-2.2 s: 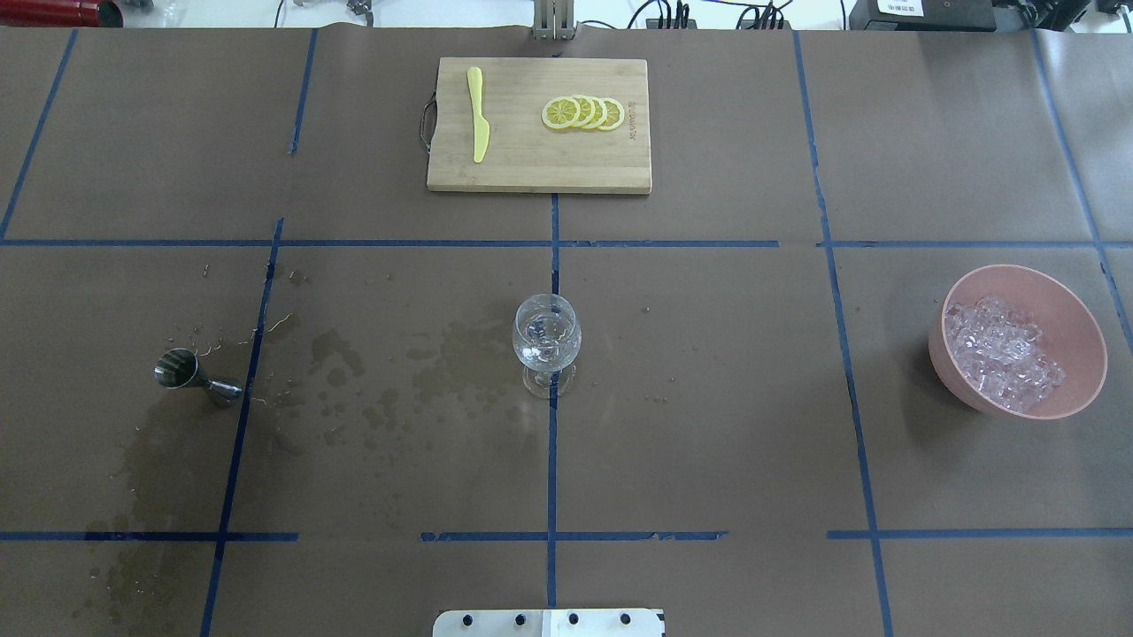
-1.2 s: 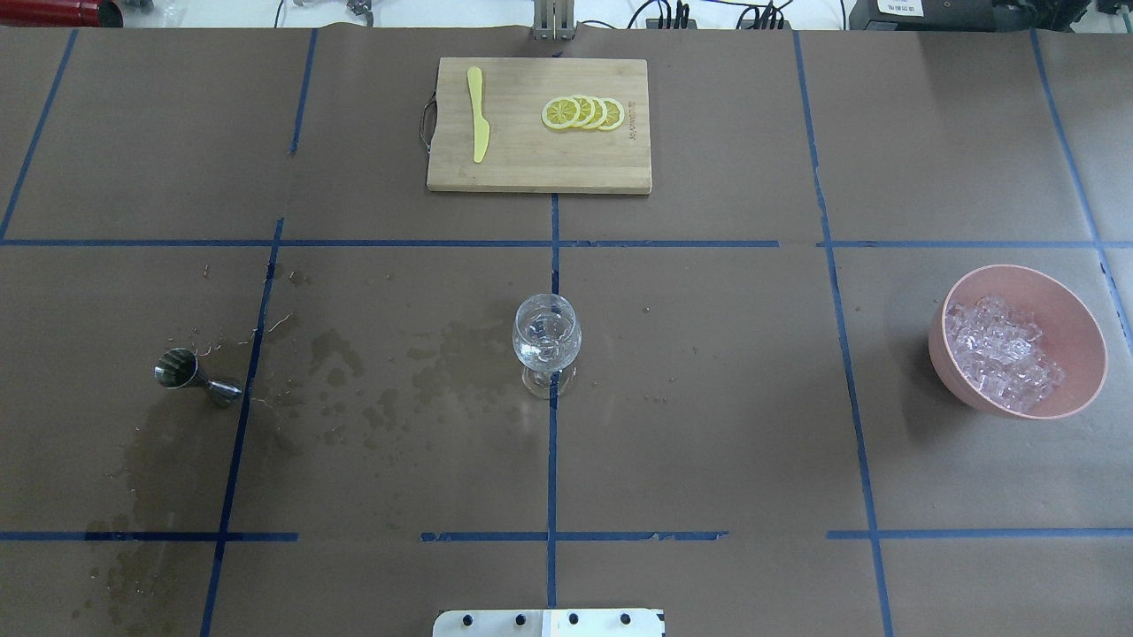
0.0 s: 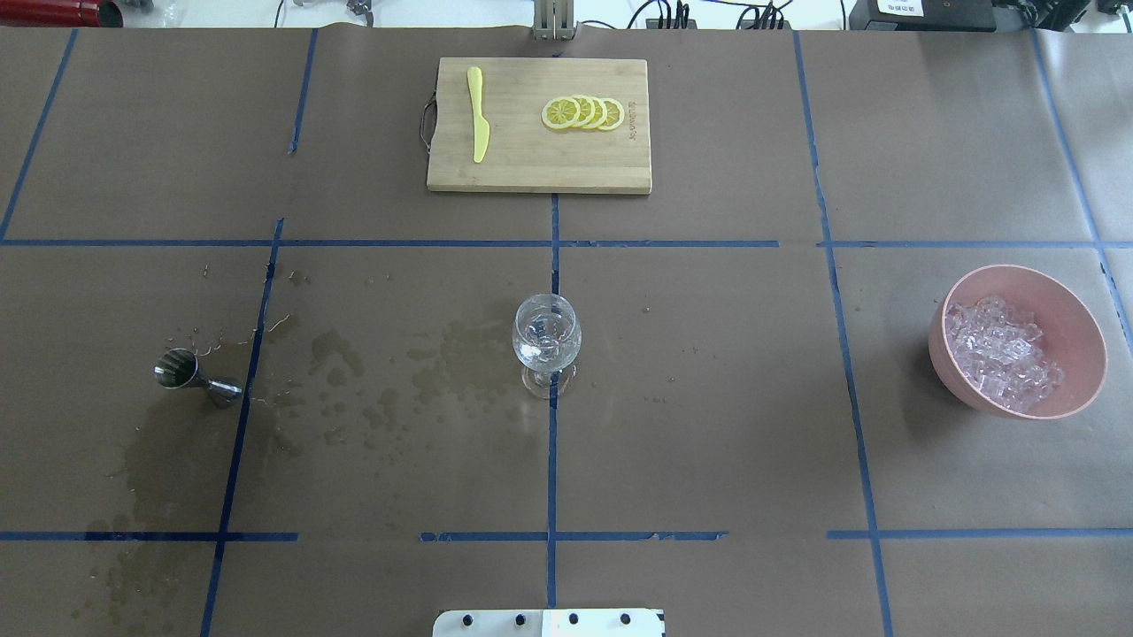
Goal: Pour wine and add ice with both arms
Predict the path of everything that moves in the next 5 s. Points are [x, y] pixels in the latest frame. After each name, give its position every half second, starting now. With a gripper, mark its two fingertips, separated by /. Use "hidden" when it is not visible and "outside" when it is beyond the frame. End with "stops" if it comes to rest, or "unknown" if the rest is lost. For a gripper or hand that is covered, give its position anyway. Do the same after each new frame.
robot's left gripper: outside outside [48, 222]/[109, 253] [121, 295]/[187, 319] [140, 342]/[206, 362] [164, 359]/[229, 378] [168, 367]/[230, 383] [192, 368]/[228, 378] [201, 372]/[226, 379] [206, 373]/[220, 377] [204, 365]/[218, 369]

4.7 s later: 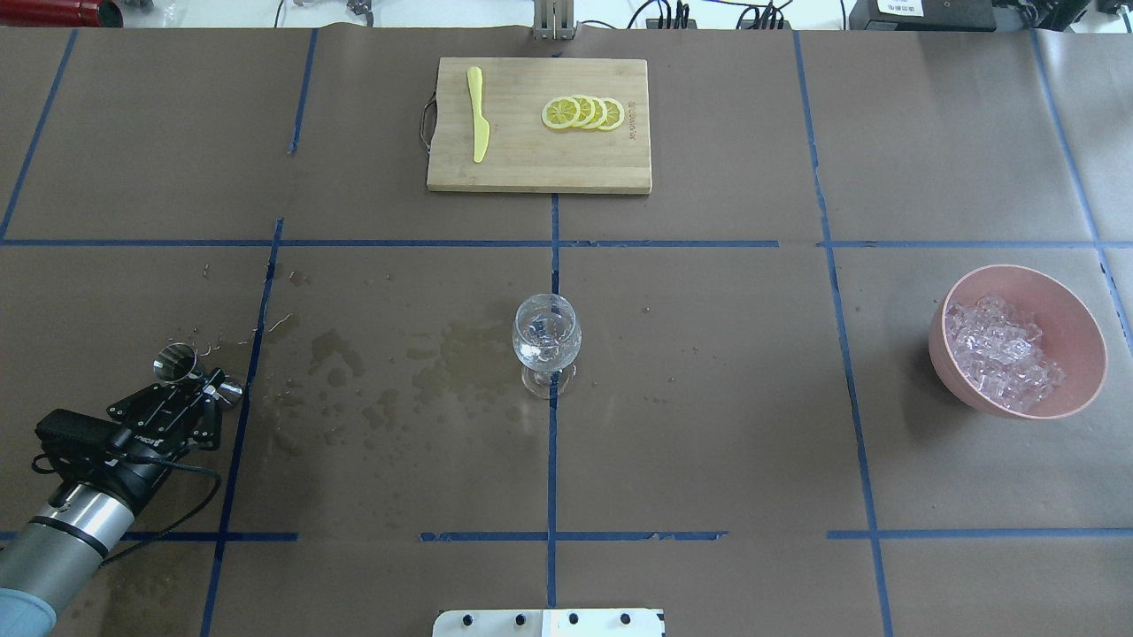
steel jigger: [196, 373] [193, 365] [229, 362] [298, 332] [365, 305] [422, 298] [469, 294] [485, 302] [499, 309] [508, 313] hidden
robot's left gripper: [206, 371]/[220, 375] [204, 362]/[219, 367] [243, 355]/[258, 366] [326, 351]/[336, 367] [380, 306]/[387, 324] [441, 288]/[449, 305] [461, 310]/[469, 326] [469, 325]/[475, 342] [480, 330]/[486, 347] stops

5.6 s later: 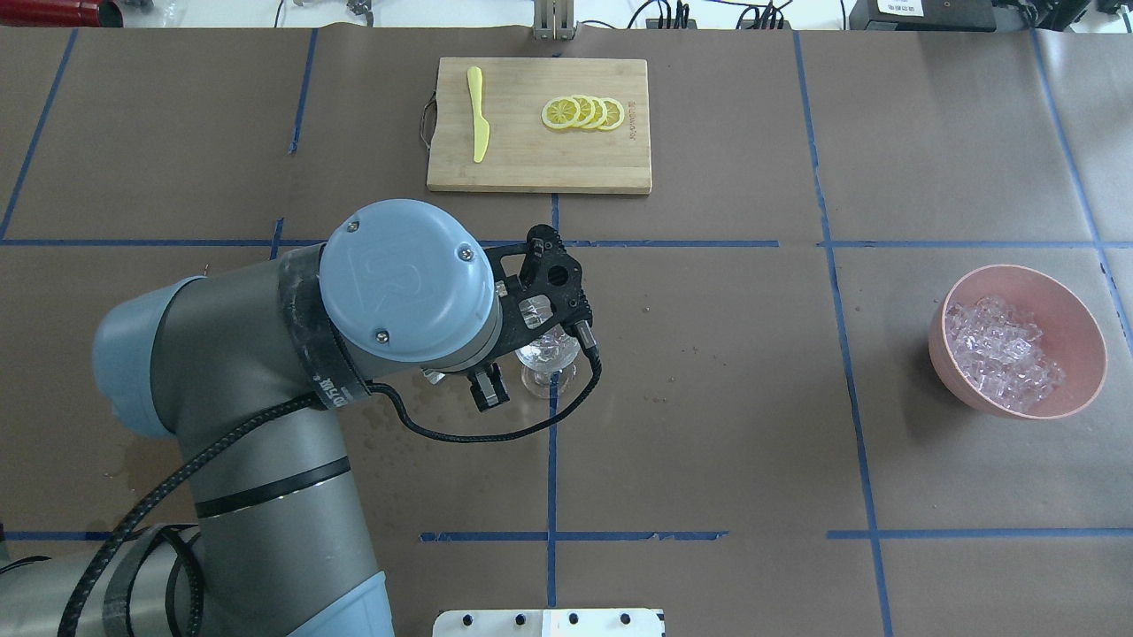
robot's left gripper: [474, 341]/[481, 359] [472, 344]/[479, 362] [477, 342]/[485, 361] [467, 340]/[475, 359] [461, 336]/[468, 355] [464, 335]/[471, 354] [452, 334]/[459, 353] [399, 323]/[404, 343] [337, 319]/[343, 339] [301, 328]/[311, 345] [248, 318]/[262, 331]

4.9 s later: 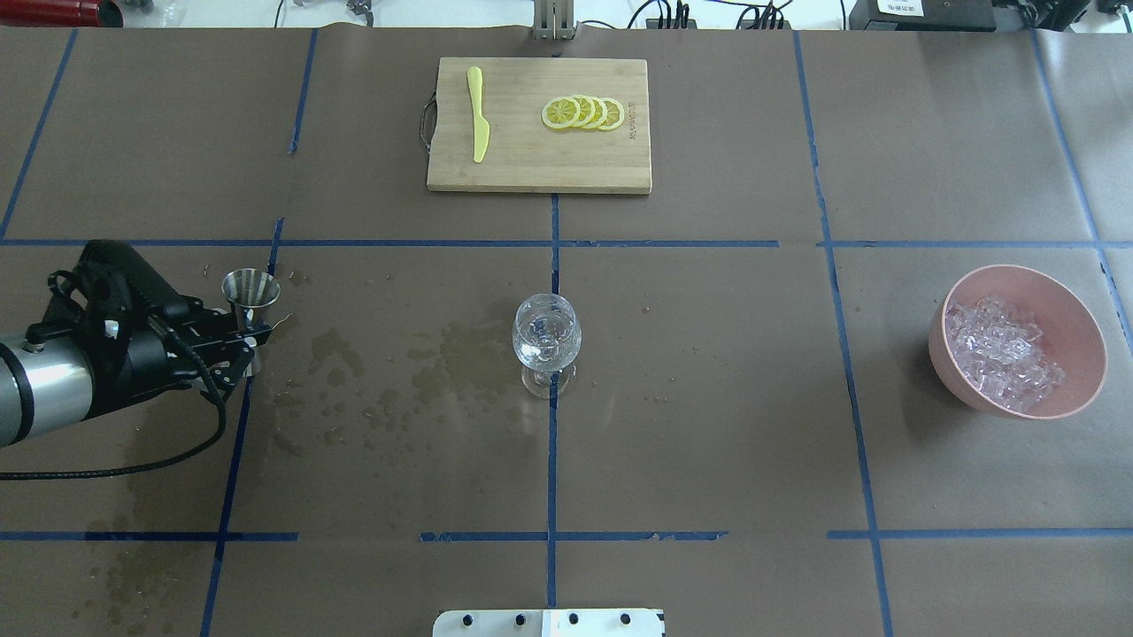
steel jigger: [250, 313] [189, 297] [171, 304] [180, 328] [190, 351] [198, 374] stops
robot's left gripper: [256, 322]/[269, 335] [201, 295]/[216, 303] [182, 303]/[198, 309] [182, 339]/[198, 344] [197, 364]/[212, 367] [206, 370]/[221, 374] [207, 371]/[224, 375] [174, 369]/[238, 384] [148, 349]/[216, 361] [133, 338]/[202, 350] [132, 323]/[202, 350]

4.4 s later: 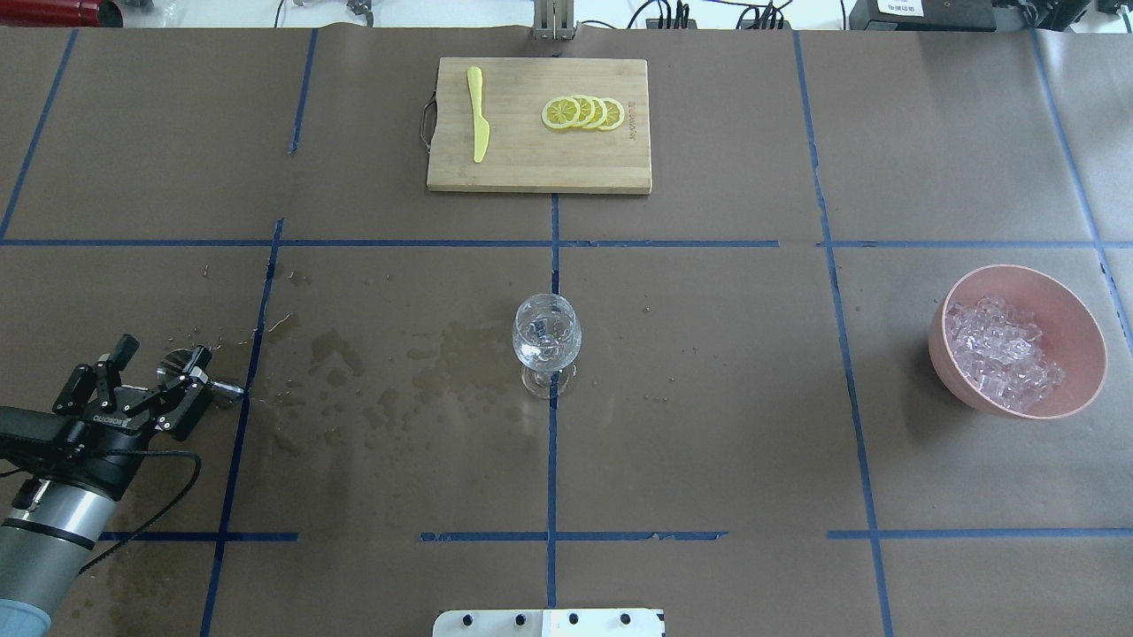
robot's left gripper: [135, 340]/[204, 351] [129, 328]/[200, 350] [132, 288]/[202, 324] [98, 213]/[165, 260] outside/[47, 184] outside outside outside outside outside outside
robot's right gripper: outside outside outside outside outside outside outside outside outside outside [1054, 300]/[1122, 297]

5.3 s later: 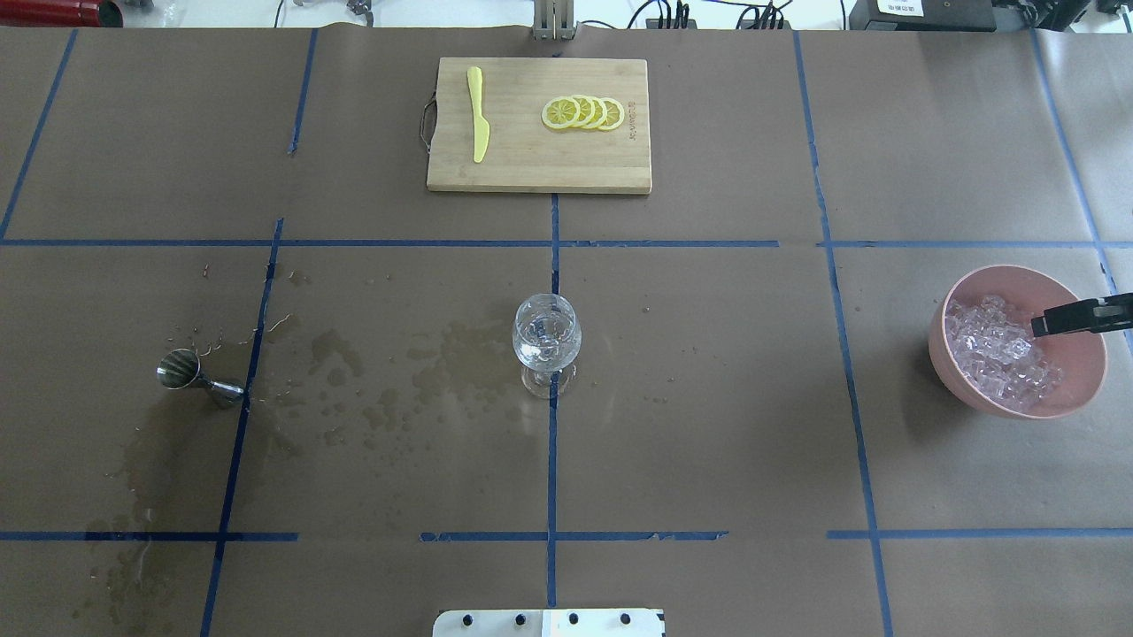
clear ice cube: [1002, 352] [1002, 352] [1002, 352] [1002, 352] [1002, 352] [1002, 352] [1002, 352] [987, 329] [924, 287] [795, 267] [627, 275]
robot's right gripper: [1033, 329]/[1091, 323] [1006, 346]/[1061, 338] [991, 351]/[1042, 343] [990, 354]/[1032, 346] [992, 354]/[1034, 347] [998, 355]/[1032, 349] [1003, 352]/[1022, 349] [989, 329]/[1007, 325] [933, 279]/[953, 275] [783, 263]/[806, 262] [638, 285]/[663, 285]

